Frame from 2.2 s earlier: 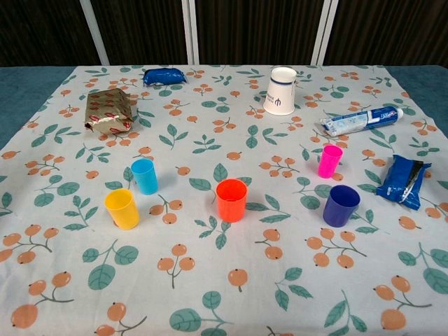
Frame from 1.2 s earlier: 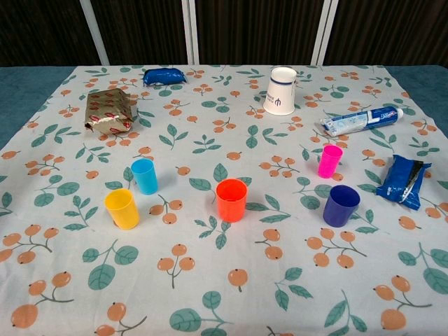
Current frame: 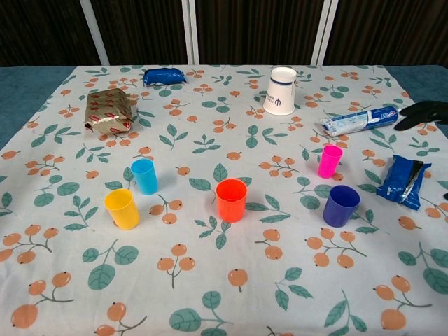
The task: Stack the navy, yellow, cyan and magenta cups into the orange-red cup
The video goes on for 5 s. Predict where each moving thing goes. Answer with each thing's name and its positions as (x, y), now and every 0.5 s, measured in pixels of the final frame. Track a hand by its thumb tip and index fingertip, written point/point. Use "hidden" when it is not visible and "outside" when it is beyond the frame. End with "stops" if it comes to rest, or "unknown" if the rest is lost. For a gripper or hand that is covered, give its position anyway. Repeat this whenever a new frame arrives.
navy cup: (341, 206) (341, 206) (341, 206) (341, 206) (341, 206) (340, 206) (332, 188) (288, 165) (242, 164) (233, 175) (234, 191)
right robot hand: (444, 196)/(396, 128) (381, 208)/(342, 160) (360, 211)/(329, 173) (357, 213)/(329, 179) (354, 213)/(331, 184) (351, 212)/(332, 187) (343, 193)/(324, 169) (300, 168)/(279, 144) (252, 165)/(233, 144) (240, 176)/(224, 156) (246, 189)/(217, 146)

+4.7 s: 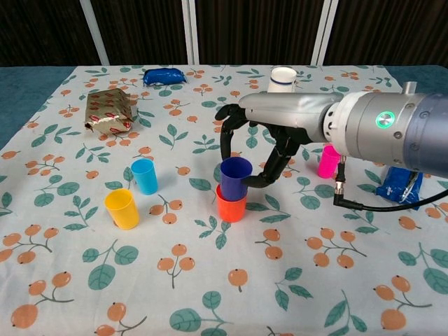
navy cup: (235, 179) (233, 200) stops
left robot hand: outside outside outside outside outside (8, 148)/(42, 70) (46, 205)/(116, 136) (74, 223)/(138, 169) (90, 221)/(133, 187) (101, 215)/(133, 189) (104, 214)/(135, 189)
right robot hand: (242, 181)/(226, 160) (249, 194)/(211, 136) (307, 155)/(270, 94) outside outside outside outside outside outside outside outside

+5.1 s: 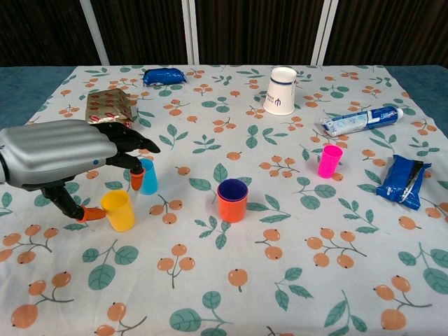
yellow cup: (118, 211) (118, 207) (135, 188) (182, 146) (221, 160) (231, 174) (232, 185) (232, 198) stops
left robot hand: (105, 213)/(136, 189) (105, 212)/(129, 192) (122, 193)/(143, 172) (169, 151)/(190, 128) (211, 164)/(231, 143) (222, 177)/(241, 157) (213, 185)/(249, 150) (186, 174)/(246, 111) (142, 144)/(196, 81) (107, 152)/(151, 103) (121, 170)/(149, 140)

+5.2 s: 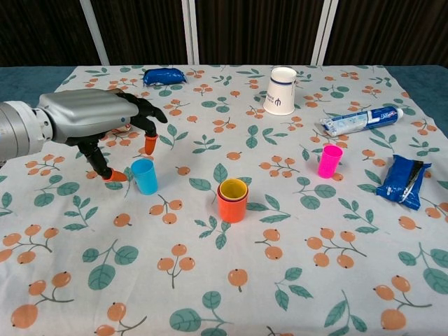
cyan cup: (144, 176) (144, 176) (146, 176) (155, 168) (200, 154) (227, 165) (230, 172) (232, 188) (232, 197) stops
left robot hand: (126, 178)/(148, 154) (137, 181)/(155, 160) (139, 180)/(155, 163) (150, 172)/(164, 154) (194, 159)/(211, 139) (222, 171)/(238, 150) (225, 178)/(241, 158) (212, 186)/(257, 136) (144, 146)/(197, 59) outside outside

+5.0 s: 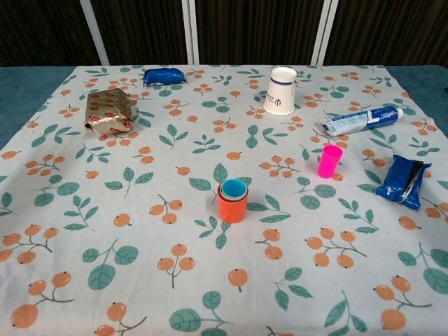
magenta cup: (330, 162) (330, 162) (330, 162) (330, 162) (330, 162) (330, 162) (328, 160) (316, 156) (286, 153) (257, 160) (242, 163)
right robot hand: outside (397, 161)/(369, 104) (361, 167)/(339, 129) (345, 164)/(329, 140) (338, 160)/(327, 146) (335, 161)/(326, 147) (332, 159)/(325, 145) (322, 154)/(311, 139) (293, 150)/(283, 134) (263, 157)/(253, 141) (246, 161)/(238, 144)

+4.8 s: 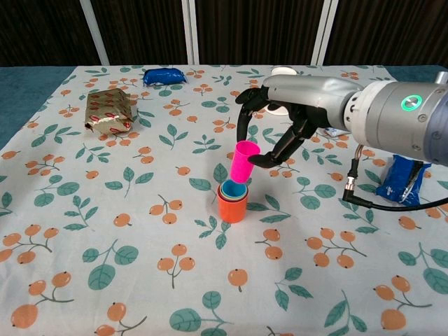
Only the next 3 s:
magenta cup: (244, 162) (238, 165) (237, 172) (239, 180) (232, 197) stops
right robot hand: (249, 159)/(241, 143) (242, 163)/(234, 146) (242, 170)/(234, 153) (246, 176)/(234, 154) (261, 179)/(236, 133) (323, 139)/(291, 76) outside

